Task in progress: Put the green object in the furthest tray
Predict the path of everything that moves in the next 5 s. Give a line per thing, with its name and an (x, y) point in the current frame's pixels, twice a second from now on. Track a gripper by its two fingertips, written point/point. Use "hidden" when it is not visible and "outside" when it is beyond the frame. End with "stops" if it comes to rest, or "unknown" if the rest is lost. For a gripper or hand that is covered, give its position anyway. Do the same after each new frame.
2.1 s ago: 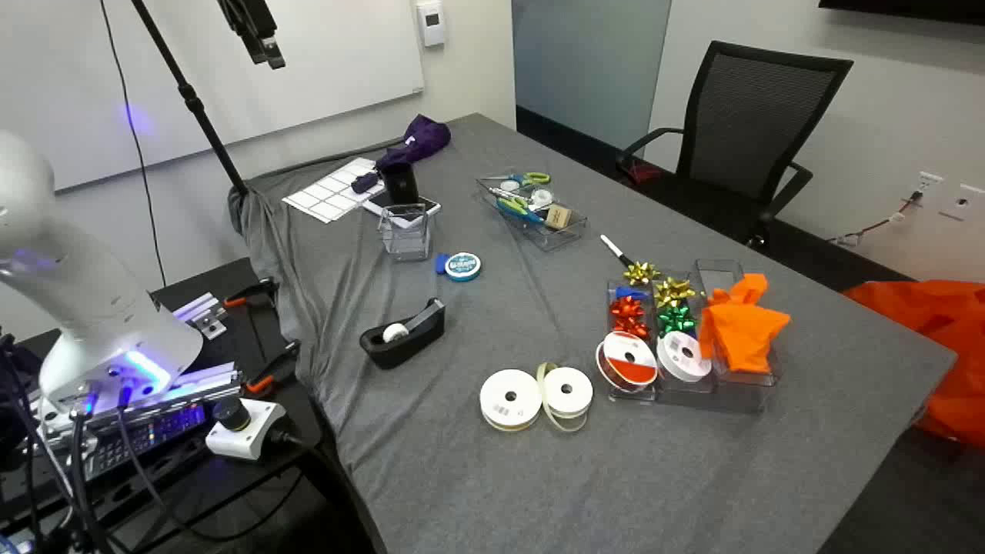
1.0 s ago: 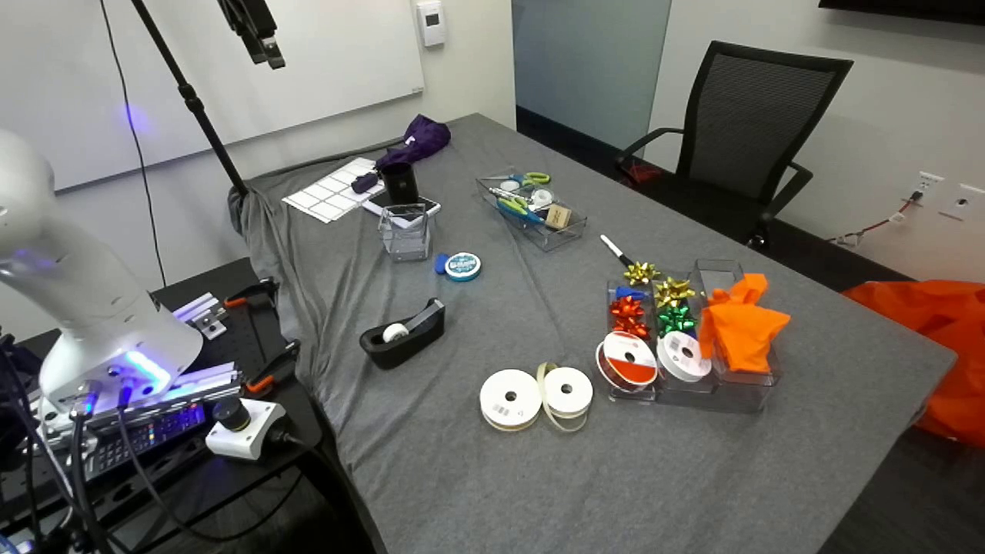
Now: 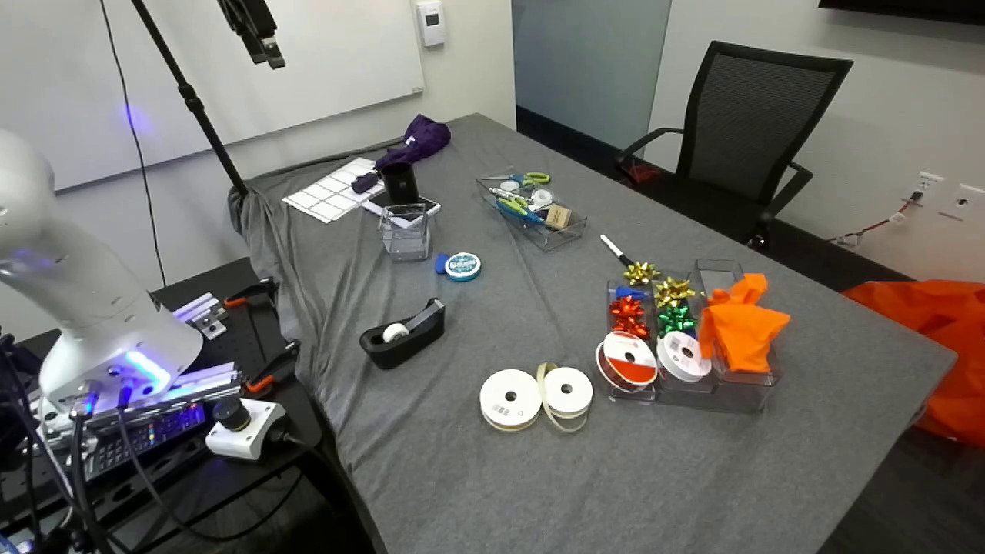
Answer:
gripper: (281, 63)/(263, 60) (294, 54)/(278, 48) (346, 51)/(337, 29) (402, 79)/(408, 49) (431, 112)/(449, 85) (431, 121)/(448, 99) (432, 128)/(450, 107) (452, 179)/(466, 160) (472, 220)/(482, 200) (475, 252)/(480, 230) (473, 271)/(474, 247)

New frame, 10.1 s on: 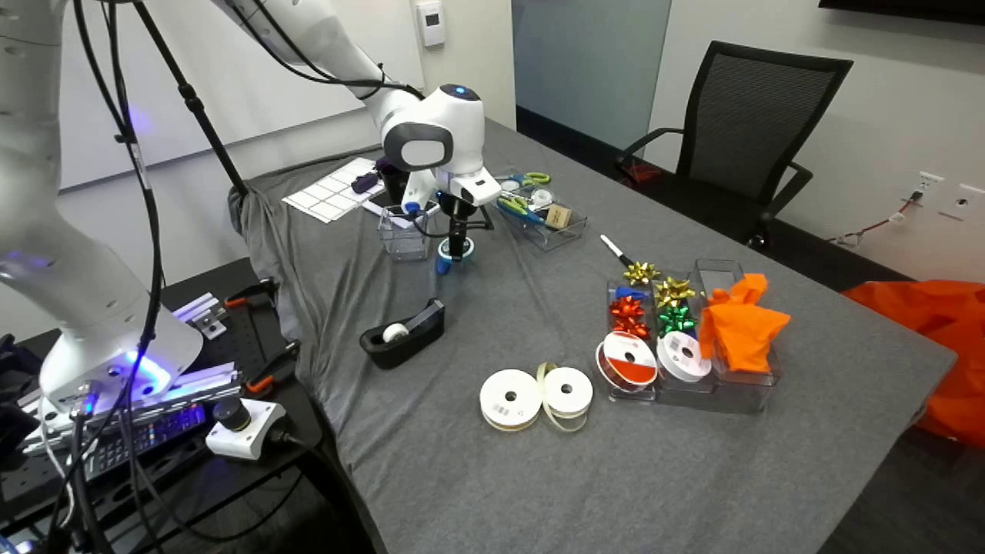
teal green ribbon spool: (456, 249) (458, 226) (473, 186) (489, 157) (492, 154) (498, 155) (506, 164) (507, 175) (505, 179) stops
gripper: (458, 265)/(460, 243) (457, 246)/(459, 224) (477, 201)/(483, 177) (489, 171)/(495, 146) (491, 172)/(496, 146) (493, 166)/(504, 142) (503, 177)/(517, 156) (502, 190)/(516, 171) (500, 189)/(513, 167) (501, 180)/(510, 157) (503, 175)/(508, 152)

